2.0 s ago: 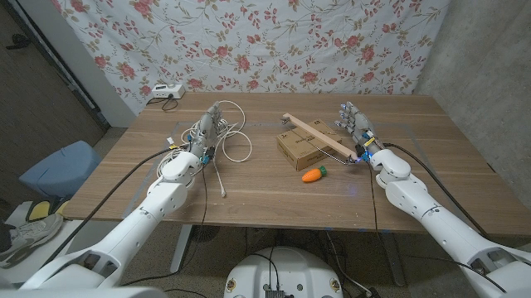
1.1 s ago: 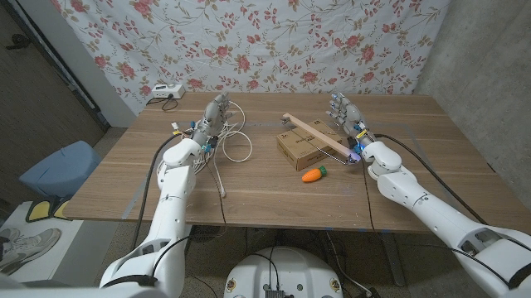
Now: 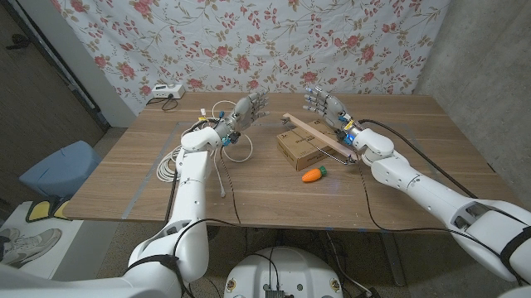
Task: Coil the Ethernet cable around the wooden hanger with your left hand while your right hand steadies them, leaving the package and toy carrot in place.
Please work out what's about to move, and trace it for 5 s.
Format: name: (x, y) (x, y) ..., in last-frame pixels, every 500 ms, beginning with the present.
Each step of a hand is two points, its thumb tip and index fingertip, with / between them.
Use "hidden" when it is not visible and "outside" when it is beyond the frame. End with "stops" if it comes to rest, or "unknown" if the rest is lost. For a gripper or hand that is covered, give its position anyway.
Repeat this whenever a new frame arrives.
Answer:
left robot hand: (256, 102)/(265, 93) (236, 96)/(240, 84) (221, 94)/(221, 82) (224, 93)/(228, 79) stops
right robot hand: (305, 107)/(308, 89) (329, 106)/(334, 89) (354, 107)/(361, 89) (353, 116)/(353, 99) (351, 121)/(345, 106) (351, 125)/(339, 114) (349, 130)/(336, 127) (348, 137)/(337, 139) (347, 142)/(336, 144) (343, 144)/(335, 148) (342, 148)/(337, 153)

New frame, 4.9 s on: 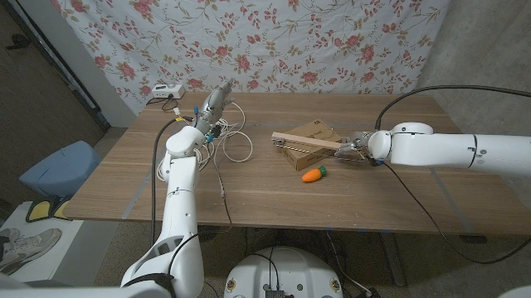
wooden hanger with metal clips: (316, 144) (316, 144) (317, 143) (325, 131) (330, 119) (330, 112) (330, 110) (329, 109) stops
left robot hand: (227, 93)/(232, 79) (227, 93)/(232, 79) (229, 94)/(235, 80) (233, 98)/(239, 84) (233, 102)/(242, 90) (230, 106)/(237, 101) (233, 108)/(228, 108) (231, 114)/(217, 115) (230, 122)/(217, 120) (233, 128)/(223, 127) (237, 132)/(230, 133)
right robot hand: (342, 148)/(336, 153) (344, 150)/(339, 155) (344, 151)/(342, 155) (348, 143)/(353, 137) (352, 135)/(360, 124) (352, 131)/(361, 120) stops

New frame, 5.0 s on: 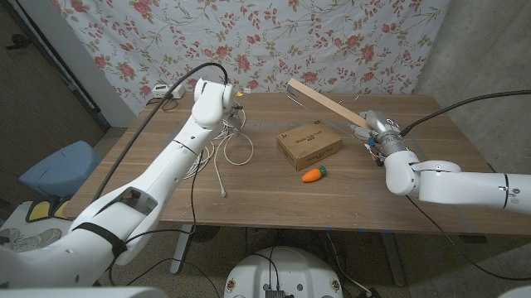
left robot hand: (237, 132)/(230, 133) (244, 137)/(237, 135) (247, 137)/(243, 135) (255, 133)/(249, 131) (261, 135)/(252, 131) (258, 138)/(252, 134) (256, 142)/(250, 138) (255, 143)/(249, 140) (258, 136)/(252, 133) (262, 120)/(256, 116) (266, 105)/(260, 102)

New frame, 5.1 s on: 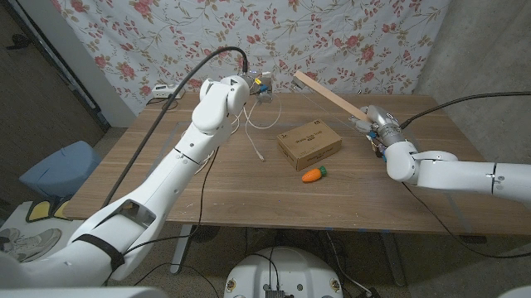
wooden hanger with metal clips: (332, 99) (326, 94) (319, 93) (323, 95) (328, 86) (354, 67) (336, 68) (321, 81) (308, 89) (297, 99) (293, 101)
left robot hand: (267, 103)/(261, 99) (277, 96)/(270, 98) (290, 84)/(286, 88) (296, 71)/(301, 75) (287, 76)/(297, 75) (272, 82)/(278, 83) (281, 85)/(289, 86) (289, 84)/(299, 85) (292, 74)/(302, 74) (296, 62)/(306, 61) (291, 49)/(301, 46)
right robot hand: (353, 121)/(362, 110) (344, 117)/(353, 105) (334, 113)/(344, 102) (327, 116)/(337, 106) (334, 110)/(347, 102) (351, 98)/(368, 93) (343, 97)/(359, 91) (335, 101)/(347, 92) (329, 105)/(338, 95) (322, 109)/(328, 97) (319, 110)/(325, 97)

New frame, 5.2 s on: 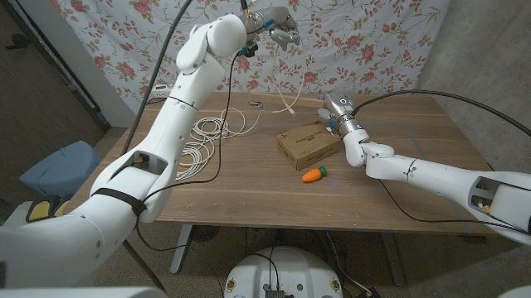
wooden hanger with metal clips: (293, 101) (298, 95) (302, 90) (307, 83) (318, 70) (322, 65) (321, 62) (310, 64) (318, 54) (325, 51) (331, 49)
white Ethernet cable: (217, 130) (216, 127) (214, 125) (214, 125) (217, 126) (219, 126) (221, 126) (222, 128) (225, 129) (227, 130) (228, 132)
left robot hand: (288, 43)/(298, 40) (269, 29)/(279, 23) (254, 22)/(263, 14) (252, 25)/(258, 16) (256, 37)/(261, 28) (258, 47)/(262, 39) (260, 55)/(264, 47) (265, 60)/(270, 53) (267, 71)/(271, 66) (269, 88)/(268, 84) (272, 103)/(268, 101)
right robot hand: (319, 110)/(324, 98) (324, 107)/(332, 95) (327, 104)/(336, 92) (329, 101)/(339, 89) (334, 94)/(346, 83) (336, 91)/(348, 79) (334, 90)/(346, 78) (326, 89)/(337, 76) (336, 82)/(348, 68) (342, 80)/(356, 66) (347, 78)/(362, 64)

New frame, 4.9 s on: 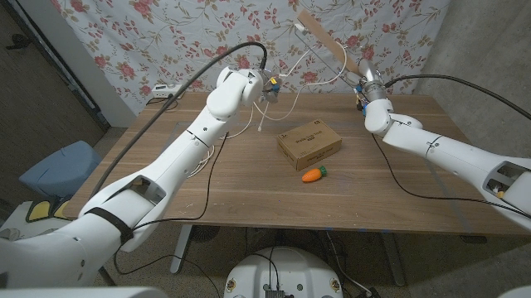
wooden hanger with metal clips: (331, 48) (328, 54) (322, 62) (310, 71) (298, 79) (289, 90) (286, 90) (288, 83) (290, 79) (292, 73) (297, 65)
white Ethernet cable: (228, 132) (228, 132) (226, 132) (222, 130) (220, 129) (218, 130) (217, 129) stops
left robot hand: (270, 101)/(265, 99) (282, 104)/(282, 102) (299, 96)/(307, 96) (304, 74)/(315, 74) (308, 59)/(319, 59) (306, 46)/(318, 46) (295, 38)/(306, 39) (277, 40)/(288, 42) (262, 43)/(272, 45) (250, 51)/(258, 52) (249, 62)/(257, 61)
right robot hand: (348, 78)/(363, 64) (345, 80)/(358, 67) (340, 83)/(351, 71) (334, 86)/(343, 74) (325, 91)/(332, 78) (315, 97)/(320, 83) (313, 96)/(318, 82) (316, 93)/(321, 80) (318, 92)/(324, 78) (319, 89)/(326, 76) (321, 85)/(330, 72)

